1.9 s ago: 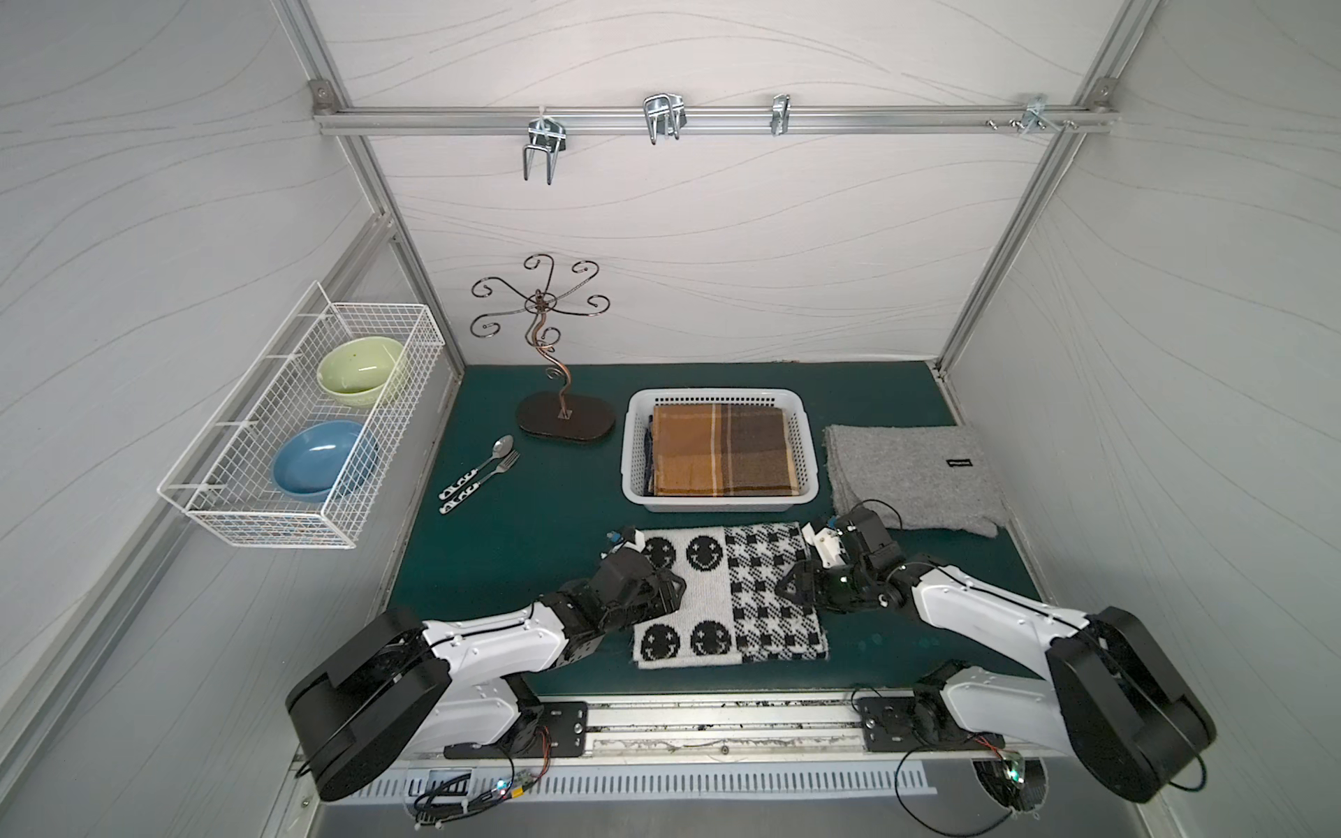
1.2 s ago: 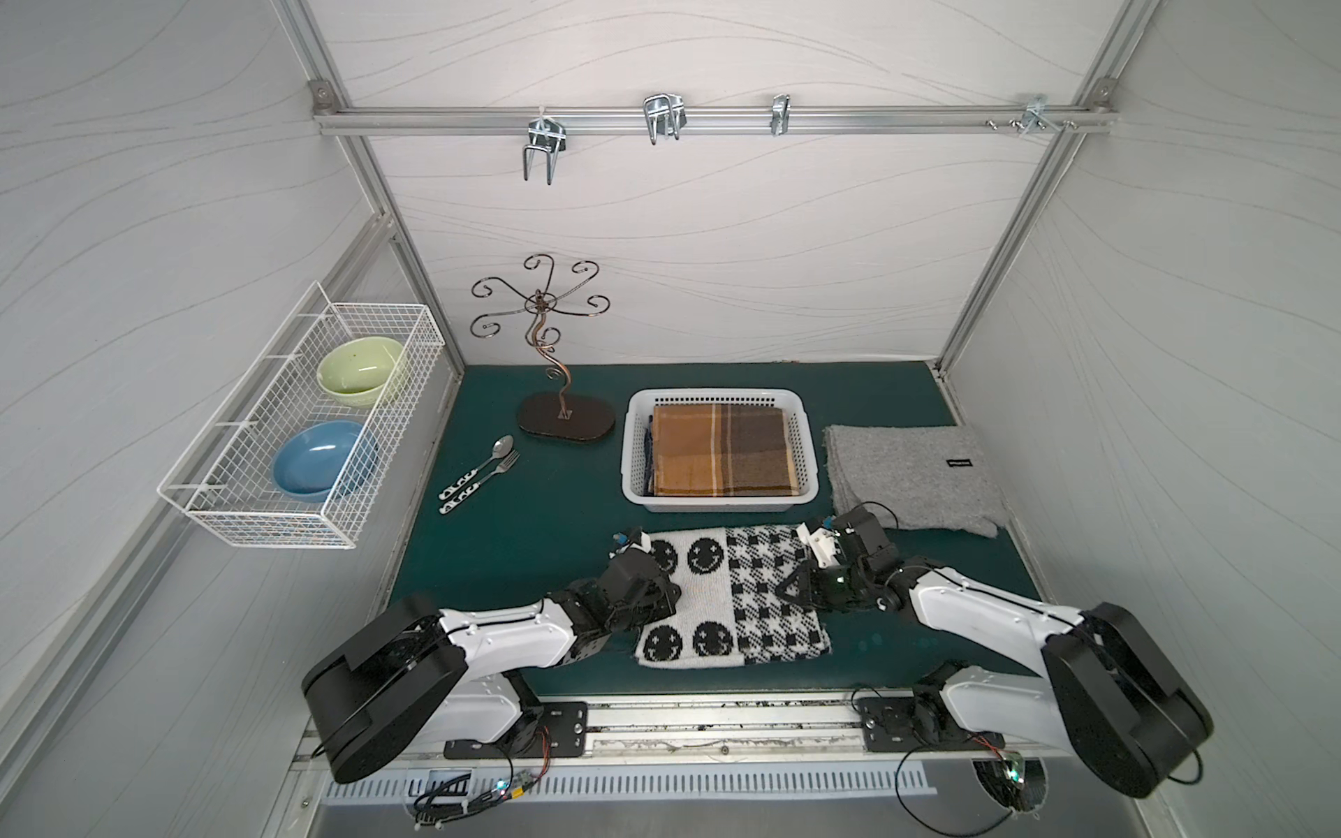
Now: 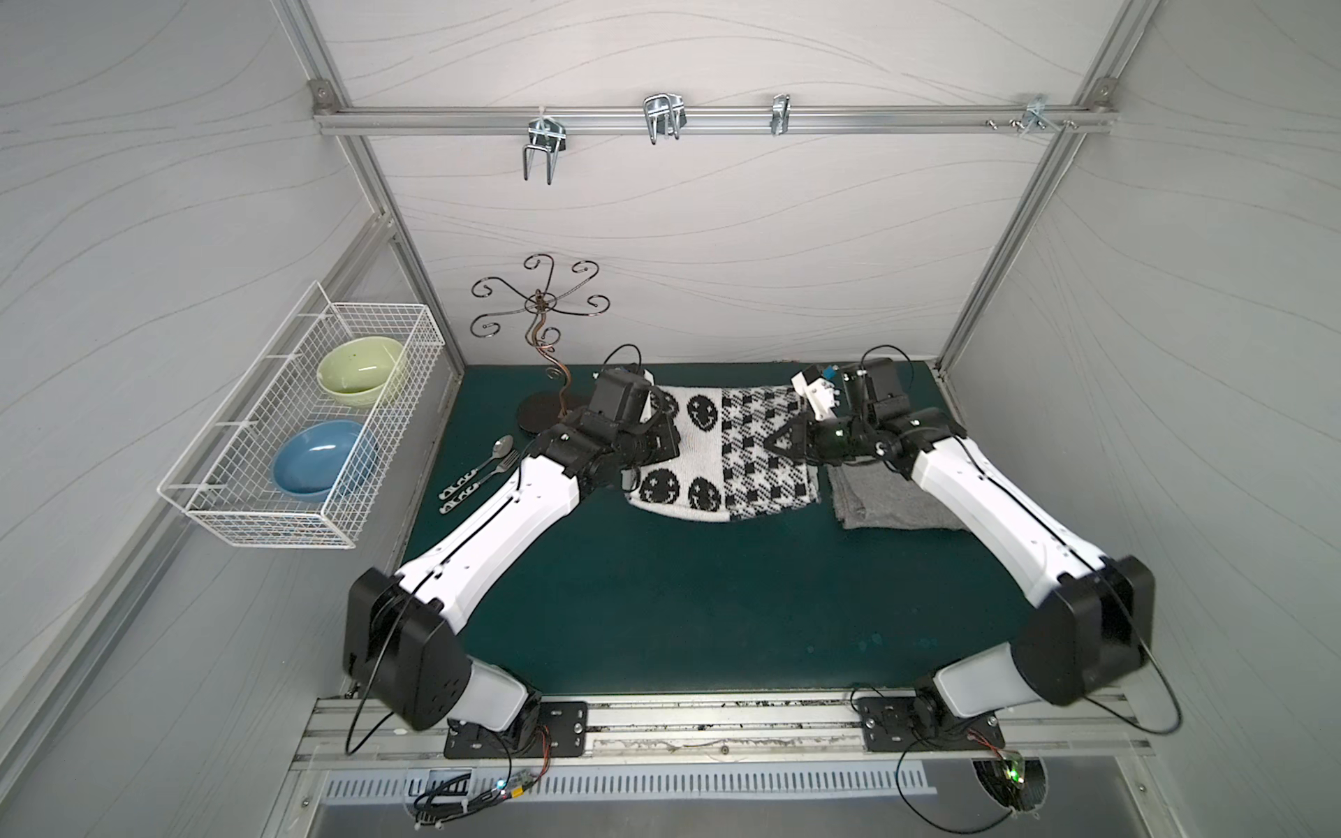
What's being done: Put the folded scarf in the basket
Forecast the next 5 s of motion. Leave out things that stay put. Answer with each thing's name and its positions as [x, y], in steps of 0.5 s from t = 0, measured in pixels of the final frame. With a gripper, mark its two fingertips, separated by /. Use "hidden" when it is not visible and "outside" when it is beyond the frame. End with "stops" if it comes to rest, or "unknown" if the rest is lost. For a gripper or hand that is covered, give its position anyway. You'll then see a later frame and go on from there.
grey folded scarf: [914, 478] [914, 478] [914, 478] [914, 478] [914, 478] [914, 478] [913, 478] [905, 489] [885, 528] [873, 567] [844, 589]
left gripper: [679, 438]/[677, 446] [683, 421]/[679, 430] [681, 427]/[679, 436] [672, 424]/[667, 433] [657, 431]/[652, 441] [654, 463]/[650, 474] [663, 522]/[658, 535] [668, 531]/[663, 543] [670, 536]/[665, 549] [676, 547]/[672, 560] [685, 562]/[679, 574]
right gripper: [763, 440]/[767, 446] [753, 432]/[757, 438] [758, 436]/[763, 442] [767, 432]/[772, 441] [795, 431]/[800, 441] [845, 436]/[850, 445] [848, 476]/[867, 484] [836, 513]/[855, 517] [816, 572]/[835, 572] [792, 608]/[808, 606] [740, 604]/[754, 606]

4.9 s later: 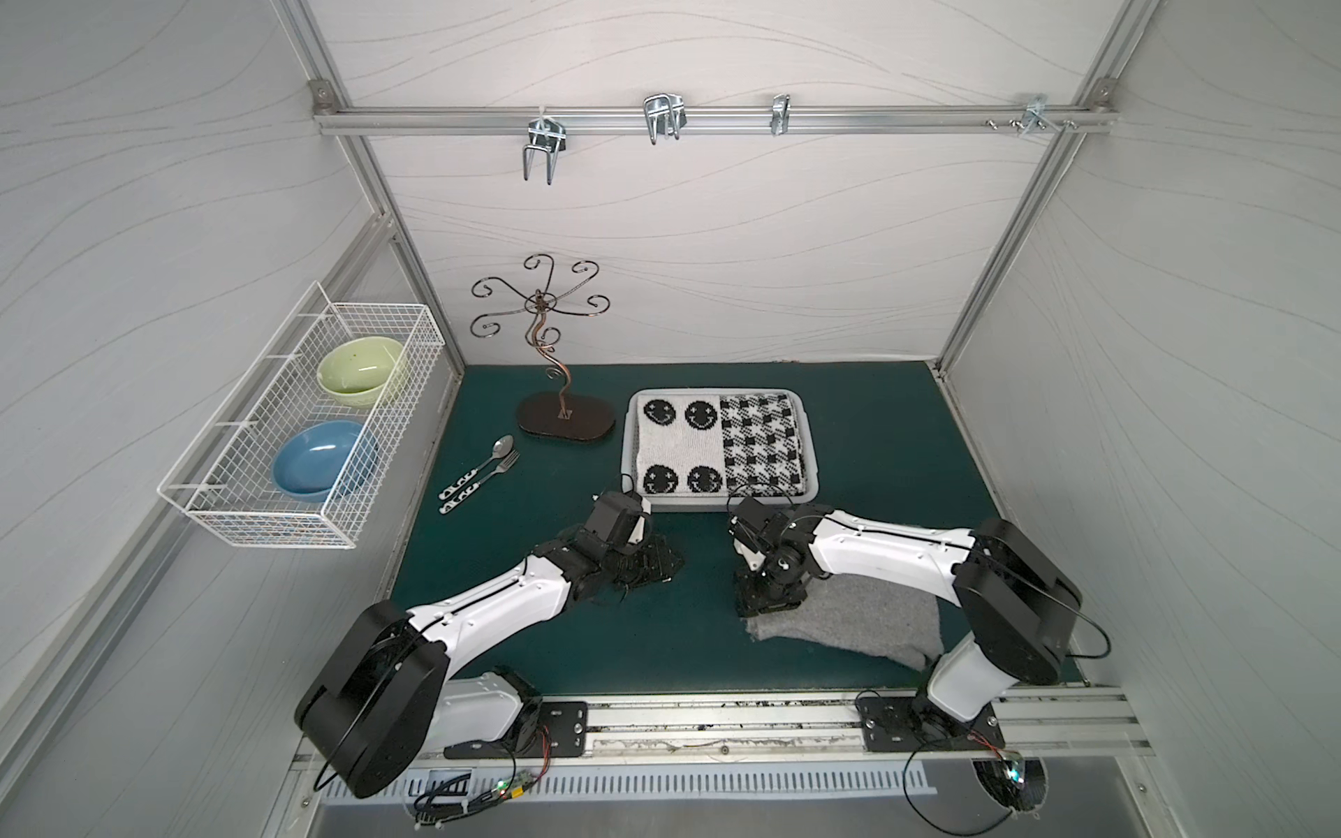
grey folded scarf: [846, 589] [836, 591] [836, 591] [836, 591] [836, 591] [793, 600] [751, 601] [735, 599] [734, 598] [730, 600] [724, 606]
left gripper: [683, 557]/[677, 570] [706, 569]/[699, 582] [761, 549]/[752, 564] [782, 561]/[773, 576] [773, 574]/[767, 585] [727, 586]/[722, 596] [685, 595]/[681, 605] [675, 590]/[669, 604] [685, 574]/[677, 591] [681, 580]/[675, 592] [670, 587]/[666, 598]
right gripper: [740, 612]/[754, 610] [753, 581]/[766, 594] [800, 566]/[811, 582] [813, 564]/[824, 582] [811, 570]/[823, 589] [800, 579]/[813, 596] [794, 577]/[808, 594] [792, 583]/[805, 598] [777, 586]/[788, 598] [764, 585]/[772, 595] [761, 586]/[766, 595]

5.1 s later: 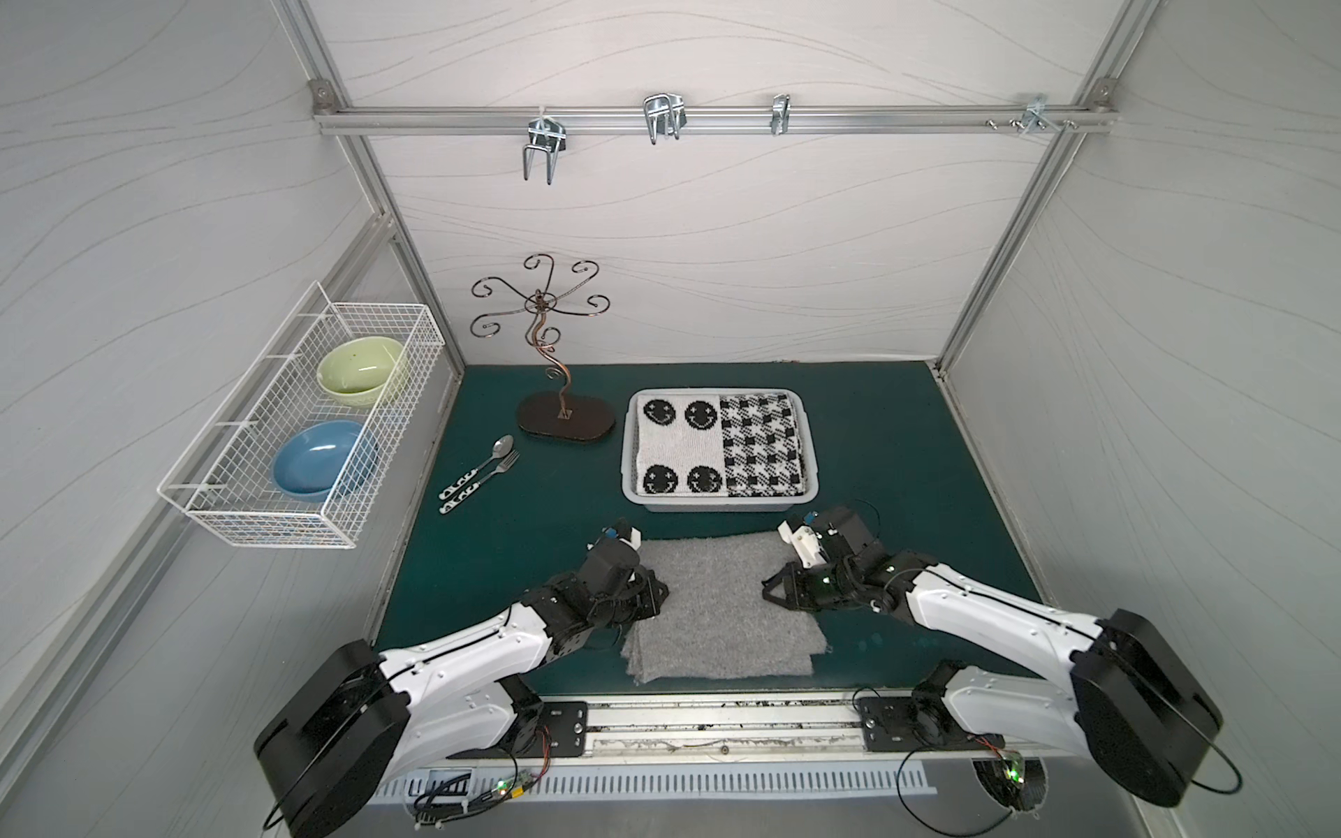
grey folded scarf: [723, 608] [727, 557] [725, 455] [725, 441] stops
left gripper: [668, 589]/[664, 599] [677, 538]/[673, 547] [681, 436]/[677, 444] [678, 424]/[675, 432] [678, 423]/[673, 431] [660, 418]/[655, 428] [678, 410]/[673, 422] [683, 440]/[679, 448] [658, 434]/[656, 444] [620, 482]/[616, 494] [589, 507]/[586, 523]
right gripper: [761, 587]/[765, 595] [765, 536]/[769, 545] [763, 434]/[767, 442] [763, 427]/[765, 435] [762, 427]/[767, 435] [787, 420]/[793, 430] [765, 417]/[771, 426] [754, 436]/[758, 444] [756, 429]/[761, 438] [828, 429]/[836, 442] [839, 481]/[846, 497]

